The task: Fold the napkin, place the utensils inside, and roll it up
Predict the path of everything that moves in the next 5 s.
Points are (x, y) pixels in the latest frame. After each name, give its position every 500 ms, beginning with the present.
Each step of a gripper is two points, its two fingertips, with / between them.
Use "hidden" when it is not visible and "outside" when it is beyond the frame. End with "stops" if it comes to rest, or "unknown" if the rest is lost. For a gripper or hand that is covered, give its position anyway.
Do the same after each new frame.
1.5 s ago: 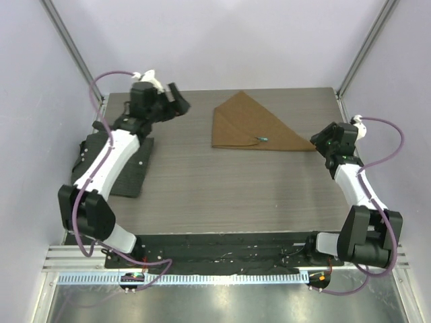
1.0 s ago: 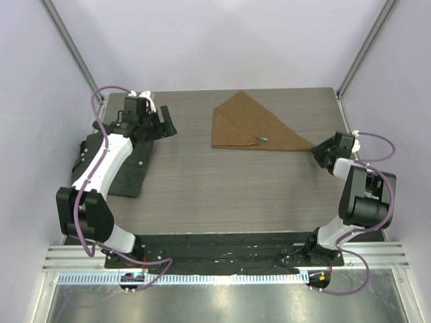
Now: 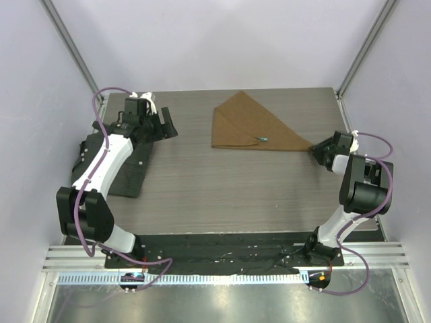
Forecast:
brown cloth napkin: (251, 127) (251, 127) (251, 127) (249, 126) (246, 125) (241, 124) (240, 124) (238, 124) (237, 124) stops
robot's right gripper: (312, 148)/(315, 154) (313, 148)/(315, 152) (313, 150)/(313, 150) (310, 148)/(310, 148) (285, 127)/(285, 127) (256, 115)/(256, 115) (237, 124)/(237, 124) (230, 131)/(230, 131) (225, 134)/(225, 134) (219, 135)/(219, 135) (210, 137)/(214, 138)

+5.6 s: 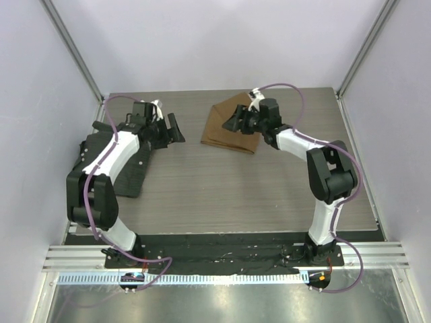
brown cloth napkin: (234, 126) (234, 126) (234, 126) (234, 126) (234, 125) (231, 131) (228, 138) (219, 159) stops
robot's left gripper: (168, 145)/(184, 139) (169, 143)/(185, 137) (169, 144)/(185, 137) (169, 144)/(185, 138) (169, 144)/(186, 138) (170, 146)/(186, 140) (172, 159)/(187, 150) (176, 182)/(191, 173) (176, 187)/(192, 177) (181, 190)/(197, 181) (183, 187)/(199, 179)
robot's right gripper: (222, 127)/(233, 128) (219, 144)/(232, 135) (219, 153)/(227, 142) (217, 152)/(224, 140) (217, 147)/(220, 143) (217, 148)/(218, 147) (216, 165)/(216, 164) (206, 188)/(208, 186) (200, 185)/(212, 172) (221, 184)/(228, 181) (219, 191)/(225, 188)

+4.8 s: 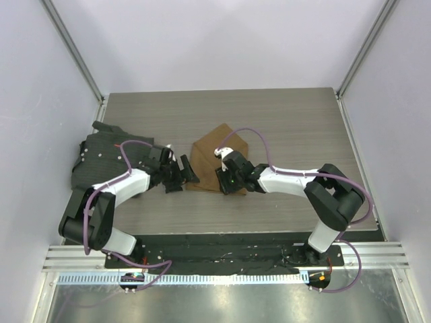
robot's left gripper: (182, 188)/(198, 180) (184, 186)/(199, 179) (188, 185)/(196, 182) (192, 184)/(194, 183) (192, 182)/(194, 181) (192, 181)/(194, 180) (190, 181)/(194, 178) (170, 184)/(184, 174) (166, 181)/(181, 173) (173, 183)/(189, 179) (172, 181)/(187, 178)
robot's right gripper: (221, 190)/(227, 187) (219, 191)/(224, 188) (218, 190)/(223, 188) (217, 191)/(223, 187) (204, 191)/(214, 178) (205, 190)/(213, 178) (212, 185)/(212, 184) (205, 189)/(205, 188) stops

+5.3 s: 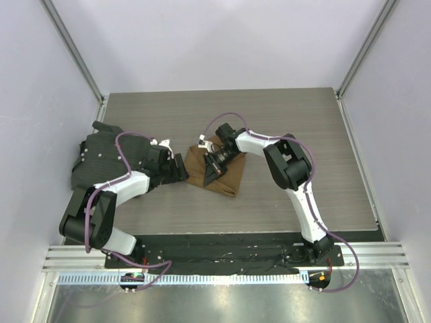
robot's left gripper: (176, 178)/(187, 175) (180, 176)/(186, 174) (184, 173)/(184, 173) (186, 173)/(186, 173) (186, 175)/(186, 175) (186, 175)/(186, 175) (175, 175)/(189, 172) (181, 174)/(191, 171) (185, 171)/(188, 170) stops
robot's right gripper: (205, 186)/(205, 186) (205, 186)/(205, 186) (205, 184)/(207, 184) (212, 174)/(218, 171) (208, 194)/(212, 191) (222, 187)/(226, 185) (225, 187)/(228, 186) (224, 188)/(228, 186) (224, 188)/(227, 187) (214, 176)/(222, 169) (201, 183)/(206, 172)

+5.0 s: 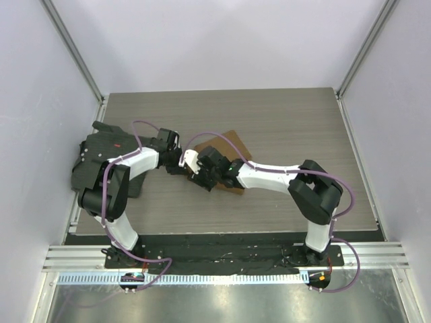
brown cloth napkin: (221, 164) (221, 164) (220, 166) (217, 174) (219, 177) (220, 178) (220, 176) (219, 174) (218, 173) stops
robot's left gripper: (187, 173)/(188, 173) (187, 174)/(188, 174) (179, 173)/(190, 169) (170, 177)/(184, 171) (175, 182)/(189, 176) (185, 181)/(193, 177) (189, 184)/(192, 182) (190, 185)/(190, 185) (190, 186)/(190, 186) (189, 186)/(189, 186) (181, 184)/(189, 181)
robot's right gripper: (201, 183)/(206, 172) (205, 184)/(209, 174) (206, 181)/(207, 178) (206, 190)/(206, 189) (206, 193)/(207, 193) (206, 192)/(207, 192) (208, 191)/(208, 191) (207, 184)/(211, 183) (205, 192)/(211, 178) (209, 195)/(215, 181) (210, 193)/(211, 190)

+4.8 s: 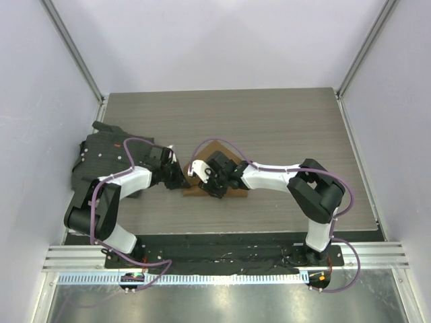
robot's left gripper: (188, 186)/(188, 186) (169, 181)/(184, 175) (170, 187)/(185, 182) (177, 181)/(188, 178) (183, 178)/(188, 177) (186, 178)/(186, 178) stops
robot's right gripper: (211, 194)/(213, 188) (210, 193)/(211, 191) (209, 192)/(210, 192) (209, 192)/(209, 192) (209, 192)/(210, 192) (207, 188)/(211, 188) (214, 178)/(223, 169) (226, 202)/(235, 189) (229, 201)/(237, 189) (230, 198)/(233, 194) (225, 203)/(230, 197)

